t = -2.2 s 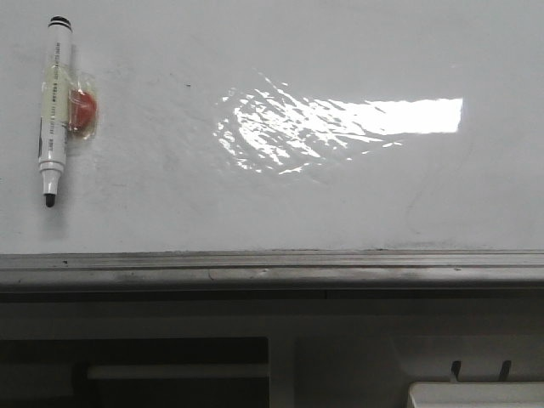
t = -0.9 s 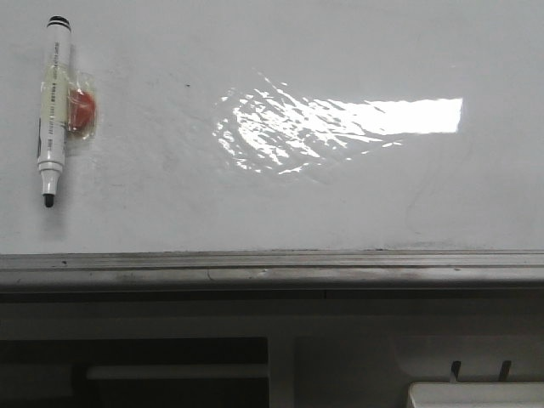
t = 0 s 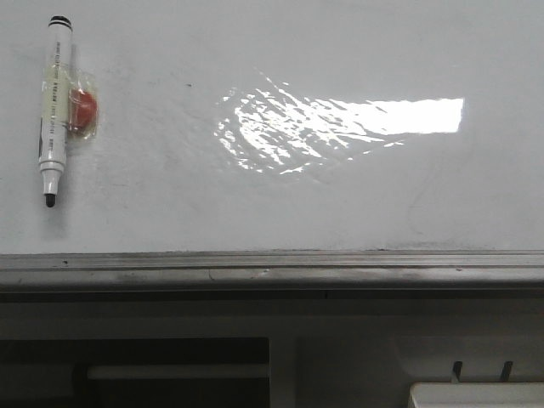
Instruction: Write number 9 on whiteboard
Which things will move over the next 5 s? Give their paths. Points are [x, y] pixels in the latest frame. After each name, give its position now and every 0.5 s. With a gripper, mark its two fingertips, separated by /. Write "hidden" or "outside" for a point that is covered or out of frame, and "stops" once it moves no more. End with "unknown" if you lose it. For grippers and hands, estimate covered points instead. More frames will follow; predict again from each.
white marker with taped red magnet: [60, 109] [60, 109] [60, 109] [60, 109] [60, 109] [60, 109] [73, 102] [132, 91] [172, 85] [182, 85] [188, 80]
left gripper: outside outside outside outside outside [74, 153]/[11, 142] [88, 152]/[42, 144] [126, 162]/[93, 143] [157, 171]/[122, 140] [164, 175]/[130, 139] [166, 172]/[134, 132]

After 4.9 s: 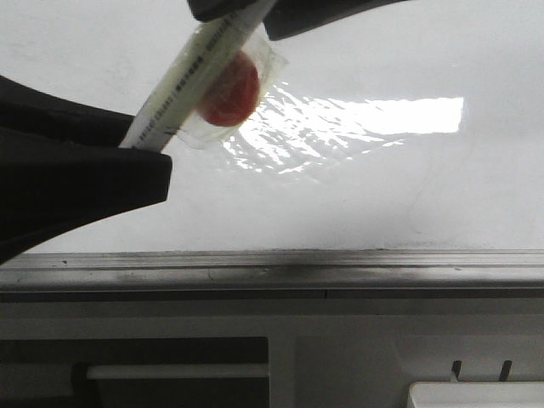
white marker with taped red magnet: [190, 84] [182, 62] [174, 41] [246, 12] [210, 13] [231, 17] [254, 38] [283, 130] [237, 107] [170, 99] [170, 91]
left gripper: [169, 178]/[136, 138] [155, 147]/[124, 108] [141, 116]/[112, 78] [26, 10]/[0, 0] [26, 13]/[0, 0] [26, 13]/[0, 0] [26, 14]/[0, 0] [26, 18]/[0, 0] [88, 84]/[56, 54] [177, 156]/[141, 122] [178, 134]/[142, 108]
right gripper: [197, 13]/[270, 31] [205, 6]/[258, 16] [212, 0]/[246, 0] outside outside outside outside [281, 71]/[314, 82] [230, 52]/[269, 64] [162, 29]/[212, 48] [157, 21]/[211, 37]

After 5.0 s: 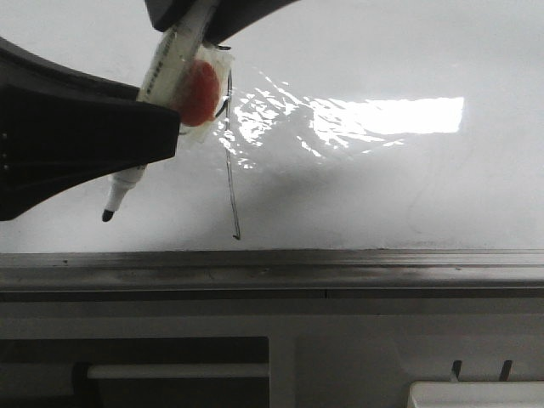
white marker with taped red magnet: [170, 91] [88, 99] [65, 138] [69, 135] [73, 133] stops
left gripper: [178, 134]/[142, 108] [105, 123]/[34, 95] [82, 157]/[24, 100] [85, 145]/[23, 86] [88, 132]/[22, 72] [37, 22]/[14, 47] outside outside outside outside outside
right gripper: [157, 21]/[211, 37] [114, 8]/[241, 48] [128, 19]/[244, 54] [130, 20]/[242, 54] [131, 21]/[240, 55] [198, 25]/[223, 31] [309, 25]/[321, 39] outside outside outside outside

